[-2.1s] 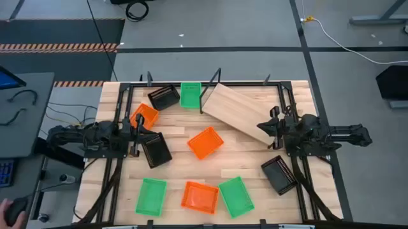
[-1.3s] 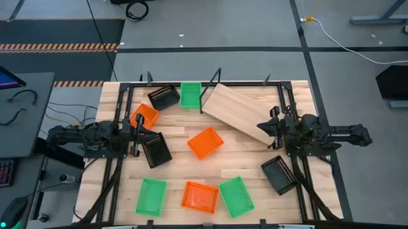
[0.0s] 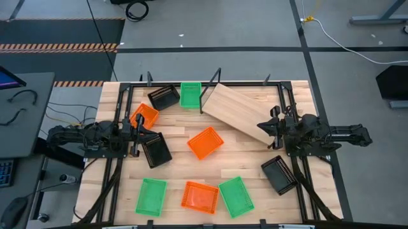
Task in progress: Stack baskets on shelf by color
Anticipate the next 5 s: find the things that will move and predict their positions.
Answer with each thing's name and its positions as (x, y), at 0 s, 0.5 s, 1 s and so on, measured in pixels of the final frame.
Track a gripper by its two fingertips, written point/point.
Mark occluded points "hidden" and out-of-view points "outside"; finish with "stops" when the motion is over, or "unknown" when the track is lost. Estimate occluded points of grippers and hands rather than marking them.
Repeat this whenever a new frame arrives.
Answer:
orange plastic basket: (205, 142) (205, 142) (205, 142) (205, 142) (205, 142) (205, 142) (205, 142) (205, 142) (205, 142) (208, 133) (214, 116)
robot's left gripper: (158, 134)/(158, 135) (155, 131)/(154, 132) (156, 124)/(156, 129) (170, 120)/(171, 128) (183, 116)/(185, 125) (184, 121)/(186, 129) (189, 138)/(189, 148) (194, 145)/(191, 155) (198, 148)/(194, 157) (194, 151)/(194, 152) (209, 135)/(209, 135)
robot's right gripper: (256, 124)/(256, 124) (258, 123)/(258, 122) (261, 118)/(261, 115) (248, 114)/(248, 108) (229, 115)/(230, 107) (216, 121)/(218, 111) (226, 106)/(229, 96) (231, 106)/(235, 96) (242, 101)/(249, 92) (244, 105)/(250, 95) (247, 100)/(255, 91)

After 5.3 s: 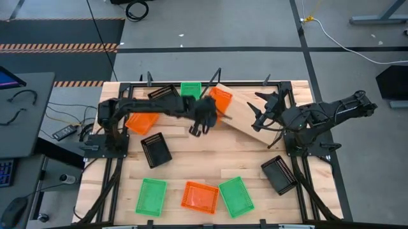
orange plastic basket: (217, 105) (221, 100) stops
green plastic basket: (237, 197) (237, 197) (237, 197) (237, 197) (237, 197) (237, 197) (237, 197) (237, 197) (237, 197) (236, 195) (232, 182)
robot's left gripper: (211, 119)/(211, 119) (216, 112)/(216, 112) (215, 112)/(215, 112) (216, 110)/(215, 112) (217, 106)/(215, 111) (212, 108)/(211, 114) (202, 131)/(201, 136) (188, 124)/(189, 130) (187, 130)/(187, 136) (185, 137)/(186, 143) (182, 144)/(183, 150)
robot's right gripper: (247, 102)/(254, 93) (247, 101)/(255, 92) (247, 102)/(254, 93) (247, 102)/(254, 93) (247, 102)/(254, 93) (247, 105)/(254, 95) (242, 121)/(246, 110) (232, 164)/(230, 153) (235, 186)/(233, 177) (230, 184)/(228, 176) (228, 166)/(227, 158)

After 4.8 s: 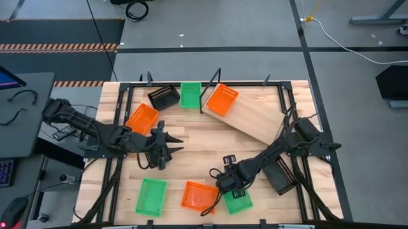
green plastic basket: (235, 193) (228, 165) (228, 165) (228, 165) (228, 165) (229, 164) (230, 152) (237, 124) (240, 112) stops
robot's left gripper: (184, 142)/(184, 148) (182, 145)/(182, 151) (181, 144)/(182, 149) (180, 146)/(181, 152) (178, 149)/(178, 155) (176, 148)/(177, 154) (177, 148)/(179, 153) (176, 151)/(177, 156) stops
robot's right gripper: (230, 179)/(228, 172) (226, 151)/(226, 143) (231, 179)/(230, 170) (229, 184)/(228, 176) (229, 184)/(229, 175) (228, 181)/(228, 178) (227, 171)/(227, 171) (233, 135)/(233, 135) (236, 125)/(236, 124) stops

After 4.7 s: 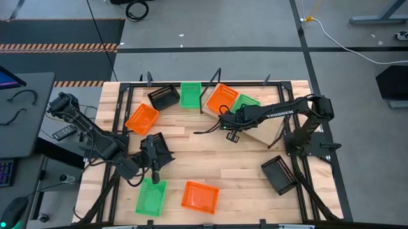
robot's right gripper: (236, 124)/(236, 124) (235, 124)/(236, 123) (234, 122)/(234, 121) (236, 124)/(237, 122) (232, 123)/(233, 122) (232, 125)/(233, 123) (232, 131)/(233, 129) (247, 165)/(246, 163) (273, 175)/(273, 172) (272, 185)/(273, 180) (270, 182)/(273, 174)

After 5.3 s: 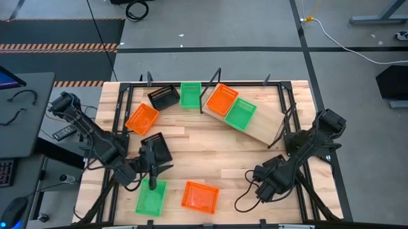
black plastic basket: (280, 174) (259, 177) (256, 176) (256, 176) (256, 176) (255, 175) (251, 167) (247, 149) (261, 134) (261, 128) (263, 127)
robot's right gripper: (267, 183)/(270, 177) (237, 173)/(239, 168) (238, 173)/(238, 167) (268, 195)/(266, 188) (267, 194)/(264, 185) (263, 193)/(261, 186) (251, 187)/(250, 186) (240, 165)/(240, 165) (254, 150)/(254, 150) (253, 144)/(253, 143) (256, 141)/(256, 141)

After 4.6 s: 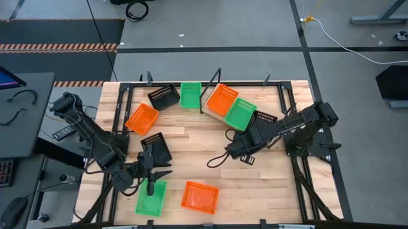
robot's right gripper: (253, 143)/(253, 143) (256, 140)/(256, 140) (256, 140)/(256, 140) (255, 137)/(256, 136) (257, 137)/(259, 134) (237, 143)/(238, 140) (231, 143)/(232, 140) (230, 134)/(232, 130) (231, 126)/(233, 123) (225, 139)/(226, 135) (226, 168)/(226, 163)

